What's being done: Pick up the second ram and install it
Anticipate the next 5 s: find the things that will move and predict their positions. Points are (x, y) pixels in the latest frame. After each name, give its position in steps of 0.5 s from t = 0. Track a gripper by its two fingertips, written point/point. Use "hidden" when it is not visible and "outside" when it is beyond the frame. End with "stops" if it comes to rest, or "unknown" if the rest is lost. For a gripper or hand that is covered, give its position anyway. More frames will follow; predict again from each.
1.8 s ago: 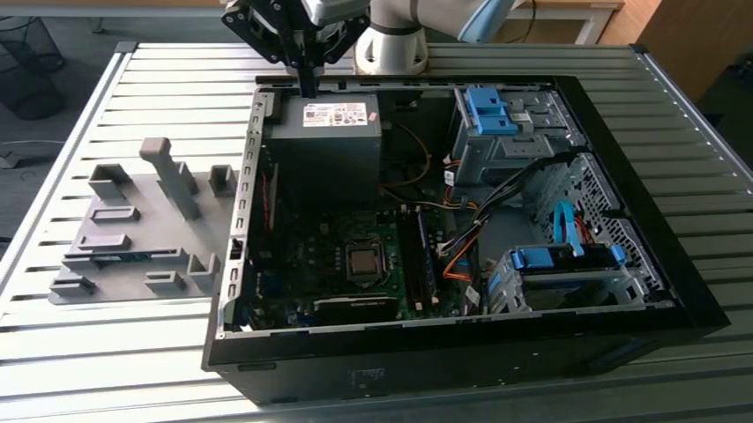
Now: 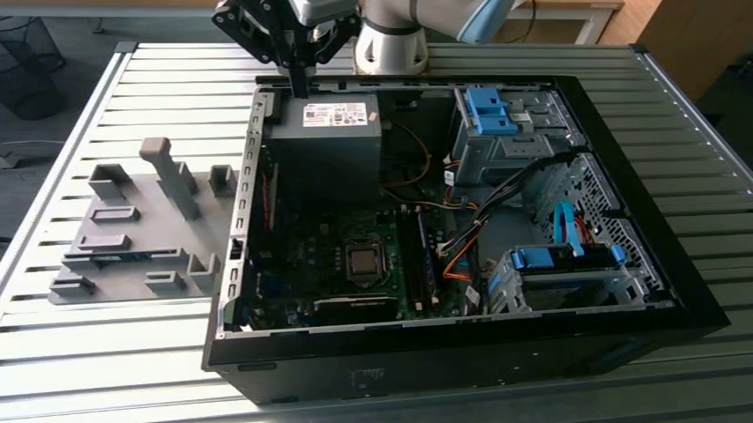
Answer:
gripper: (303, 100)/(302, 100) (301, 100)/(301, 100) (298, 100)/(297, 100) (293, 100)/(293, 100) (290, 100)/(289, 100) (286, 100)/(285, 100) (283, 101)/(283, 101) (280, 101)/(280, 101) (278, 101)/(277, 101) (275, 101)/(274, 101) (269, 101)/(268, 101)

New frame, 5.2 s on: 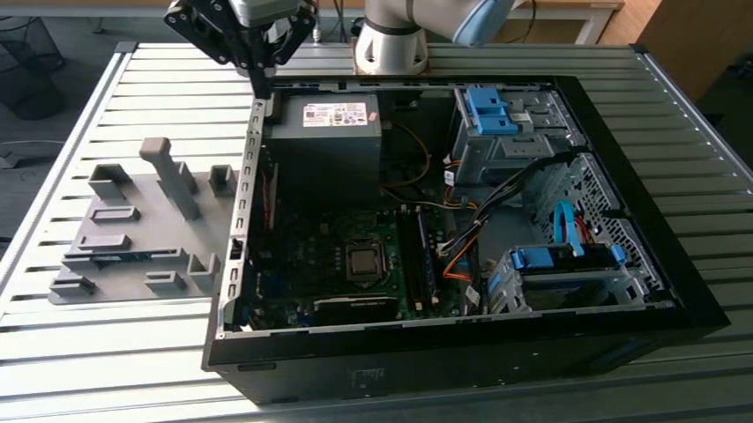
gripper: (266, 101)/(265, 101) (259, 101)/(258, 101) (253, 102)/(252, 102) (247, 102)/(247, 102) (242, 102)/(241, 102) (237, 102)/(236, 102) (232, 102)/(231, 102) (227, 103)/(226, 103) (222, 103)/(222, 103) stops

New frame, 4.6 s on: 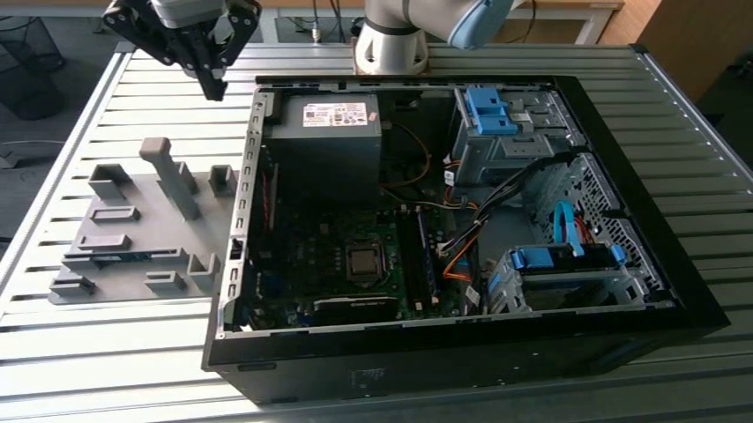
gripper: (219, 103)/(218, 103) (216, 103)/(215, 103) (204, 104)/(203, 104) (196, 105)/(196, 105) (191, 107)/(191, 107) (189, 108)/(189, 108) (189, 108)/(188, 108) (187, 110)/(187, 110) stops

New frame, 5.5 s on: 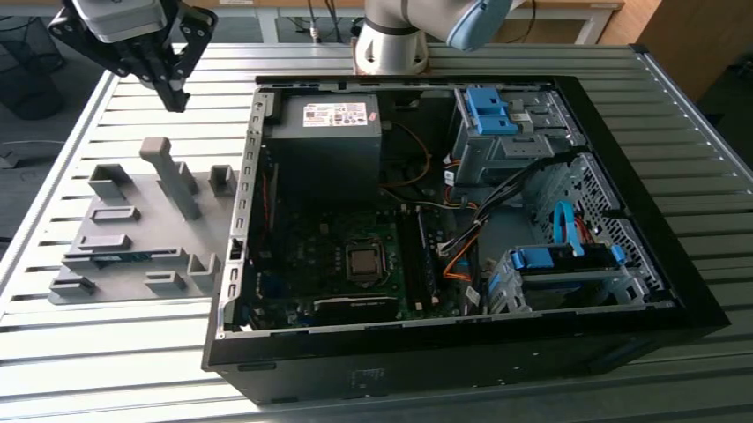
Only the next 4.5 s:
gripper: (181, 114)/(181, 114) (179, 115)/(179, 115) (178, 116)/(177, 116) (176, 116)/(175, 116) (174, 117)/(173, 117) (172, 117)/(171, 117) (169, 117)/(168, 117) (166, 118)/(166, 118) stops

